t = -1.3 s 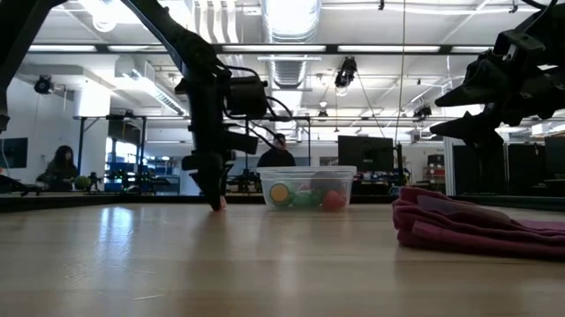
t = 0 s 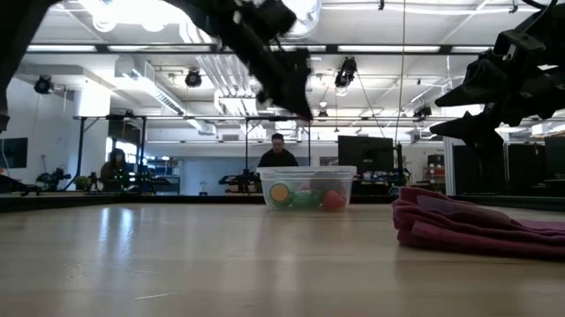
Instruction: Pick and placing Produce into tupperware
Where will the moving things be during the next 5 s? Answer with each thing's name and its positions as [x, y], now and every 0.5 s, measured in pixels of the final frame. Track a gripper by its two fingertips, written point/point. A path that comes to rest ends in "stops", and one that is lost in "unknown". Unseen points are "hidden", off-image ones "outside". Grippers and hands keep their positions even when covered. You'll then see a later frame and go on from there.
small pinkish-red toy produce: [305, 116] [303, 180] [305, 187] stops
robot's left gripper: [306, 117]/[309, 117] [303, 111]/[315, 108] [254, 27]/[264, 8] [207, 37]/[203, 4] [154, 30]/outside [128, 35]/[109, 3] [143, 74]/[126, 45] [146, 110]/[133, 85] [146, 124]/[135, 100] [145, 130]/[135, 107] [145, 130]/[135, 107]

